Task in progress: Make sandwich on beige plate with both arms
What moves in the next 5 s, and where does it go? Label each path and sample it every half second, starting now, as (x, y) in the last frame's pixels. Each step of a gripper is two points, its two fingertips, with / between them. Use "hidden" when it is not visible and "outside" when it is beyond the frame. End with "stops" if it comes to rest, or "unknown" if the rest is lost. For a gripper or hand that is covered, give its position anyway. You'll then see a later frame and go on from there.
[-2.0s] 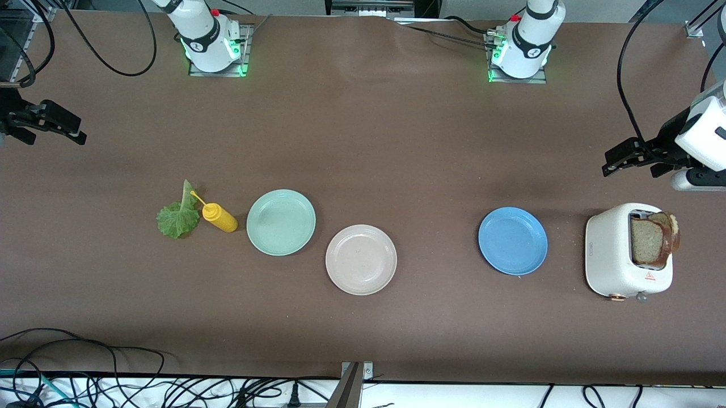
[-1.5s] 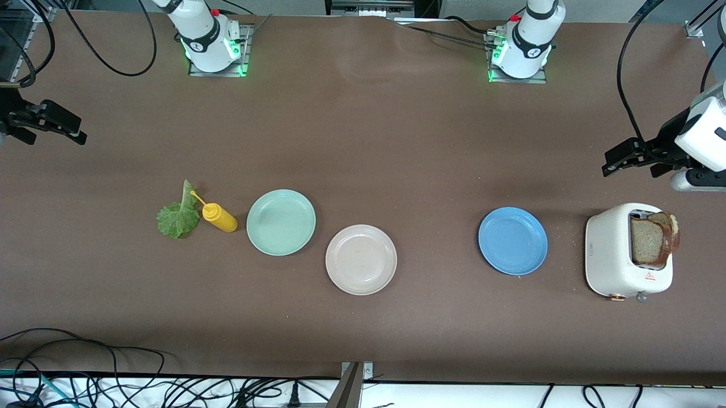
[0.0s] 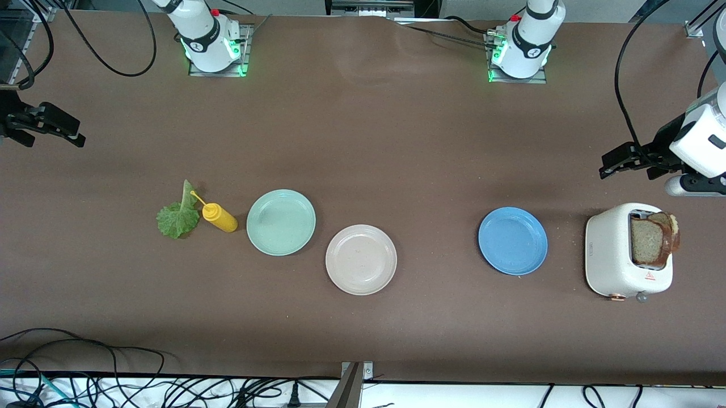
robot's left gripper: (602, 174)/(646, 175) (603, 174)/(648, 175) (603, 175)/(647, 175) (601, 176)/(645, 176) (601, 176)/(645, 177) (601, 176)/(645, 177) (600, 176)/(644, 177) (600, 177)/(643, 177) (601, 178)/(645, 178) (630, 183)/(674, 185) (656, 204)/(699, 210)

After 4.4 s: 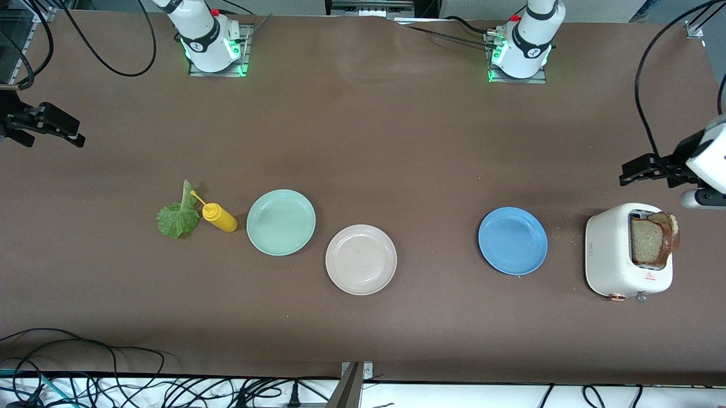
slice of bread: (644, 241) (644, 241) (644, 241) (644, 241) (644, 241) (644, 241) (654, 241) (655, 239) (569, 226) (484, 225) (400, 244)
robot's left gripper: (623, 181)/(667, 183) (655, 198)/(698, 203) (648, 227)/(688, 232) (648, 238)/(687, 243) (640, 245)/(676, 250) (644, 248)/(664, 250) (655, 249)/(660, 250) (678, 246)/(682, 246) (612, 236)/(615, 235) (483, 230)/(486, 229) (396, 248)/(399, 247)

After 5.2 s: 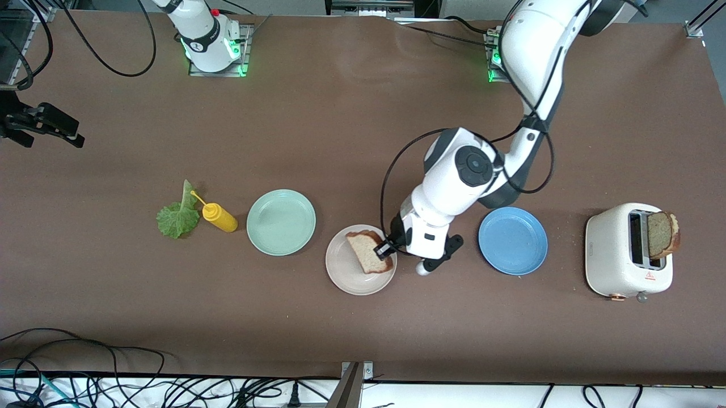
slice of bread: (369, 252) (348, 250) (349, 260) (349, 261) (348, 260) (353, 260) (359, 260) stops
robot's left gripper: (378, 256)/(381, 254) (357, 253)/(359, 251) (359, 262)/(361, 261) (358, 263)/(360, 261) (355, 263)/(361, 259) (352, 266)/(365, 256) (360, 267)/(378, 254) (371, 260)/(391, 247) (386, 260)/(409, 246) (427, 252)/(457, 236) (508, 228)/(545, 215)

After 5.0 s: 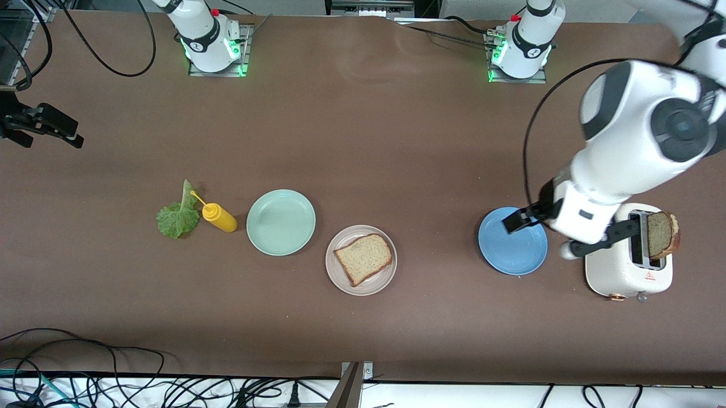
robot's left gripper: (506, 229)/(543, 215) (563, 206)/(605, 201) (599, 195)/(642, 194) stops

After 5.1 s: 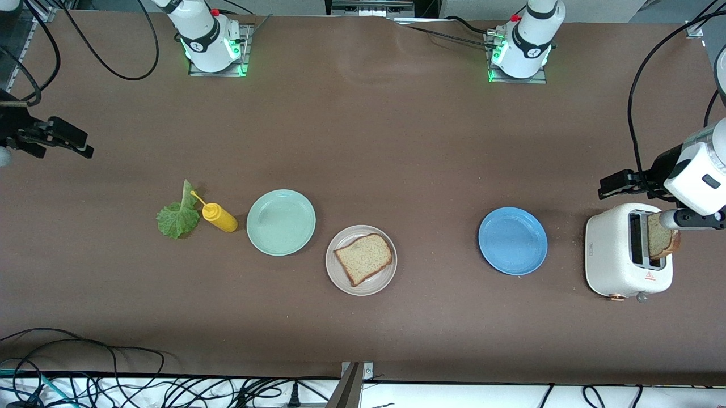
green lettuce leaf: (178, 215) (178, 215) (178, 215) (178, 215) (178, 215) (177, 216) (172, 219) (159, 226) (152, 226) (225, 231) (278, 247)
robot's right gripper: (44, 153)/(89, 153) (63, 167)/(104, 167) (92, 180)/(129, 180) (130, 195)/(162, 196) (158, 192)/(185, 195) (171, 198)/(186, 200) (177, 202)/(178, 203) (161, 207)/(163, 207) (155, 201)/(156, 201) (245, 211)/(246, 211) (333, 239)/(334, 239)

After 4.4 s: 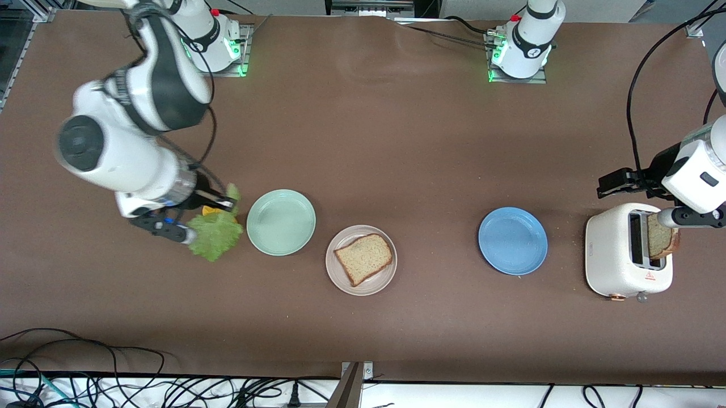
green lettuce leaf: (216, 229) (269, 244) (323, 259) (360, 270) stops
robot's right gripper: (226, 206)/(227, 207) (320, 234)/(322, 235) (364, 254)/(366, 255) (358, 249)/(378, 256) (305, 228)/(339, 234) (216, 207)/(255, 204) (171, 202)/(208, 193) (143, 196)/(173, 178) (135, 202)/(153, 178) (151, 222)/(164, 194) (184, 237)/(195, 208)

